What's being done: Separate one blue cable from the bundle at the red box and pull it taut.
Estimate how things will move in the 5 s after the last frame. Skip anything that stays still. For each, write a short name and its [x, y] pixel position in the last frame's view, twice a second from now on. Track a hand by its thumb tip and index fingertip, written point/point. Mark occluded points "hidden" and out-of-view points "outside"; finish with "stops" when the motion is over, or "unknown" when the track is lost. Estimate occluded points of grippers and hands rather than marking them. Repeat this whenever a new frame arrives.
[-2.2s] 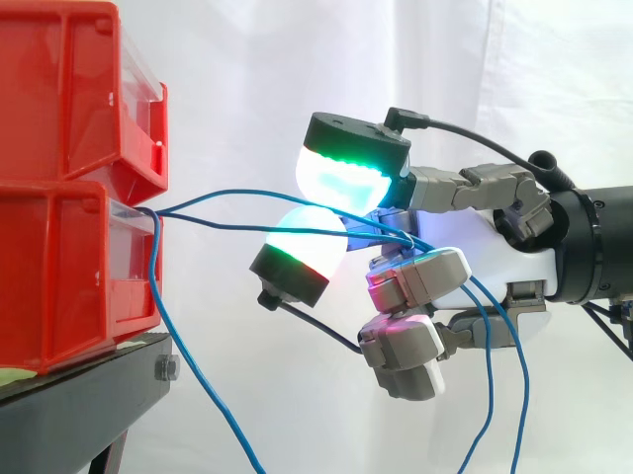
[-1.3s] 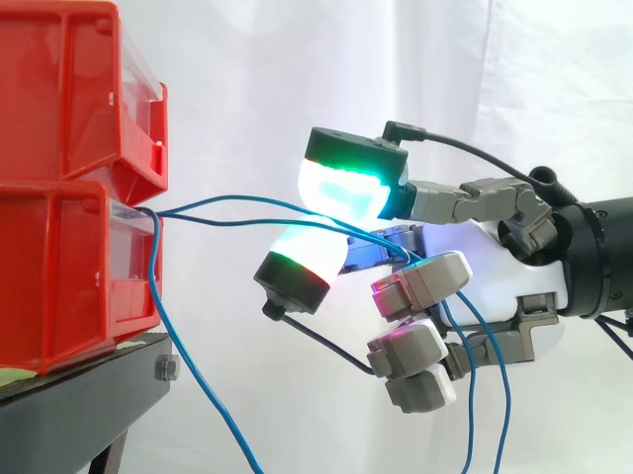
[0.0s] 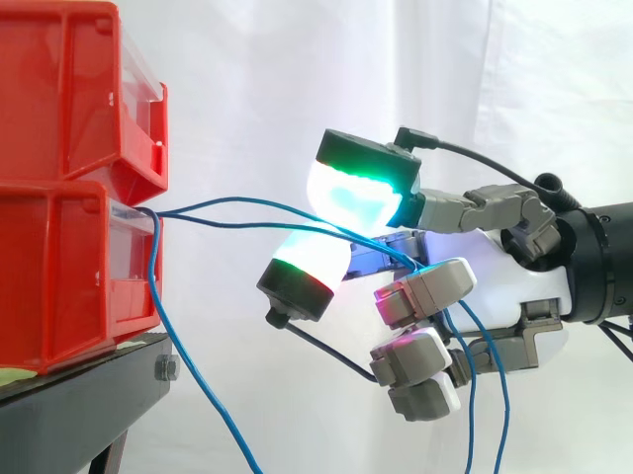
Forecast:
blue cable: [384, 248] [394, 239] [405, 230] [415, 228] [418, 253] [407, 266] [404, 272] stops
blue cable: [398, 256] [407, 247] [417, 238] [425, 235] [421, 254] [413, 268] [427, 278] [413, 276] [403, 273] [395, 271] [352, 285]
robot hand with glowing fingertips: [332, 217]/[326, 236] [349, 211]/[345, 230] [366, 205]/[364, 223] [385, 207]/[385, 225] [408, 239]/[407, 257] [408, 259]/[406, 275] [408, 266]/[408, 282] [408, 269]/[408, 284] stops

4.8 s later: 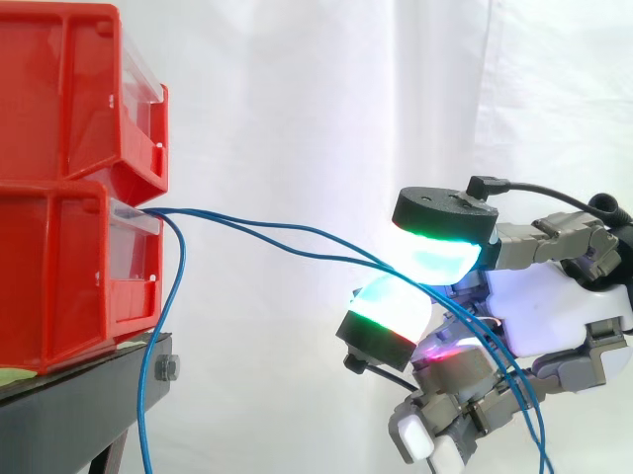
blue cable: [404, 276] [404, 276] [405, 274] [406, 270] [407, 265] [404, 262] [399, 262] stops
blue cable: [394, 273] [289, 304] [255, 310] [231, 314] [220, 316] [215, 317] stops
robot hand with glowing fingertips: [408, 272]/[408, 286] [408, 272]/[408, 286] [409, 269]/[409, 283] [432, 276]/[431, 289] [485, 295]/[484, 308] [524, 306]/[520, 316] [553, 310]/[546, 318] [571, 313]/[562, 319] stops

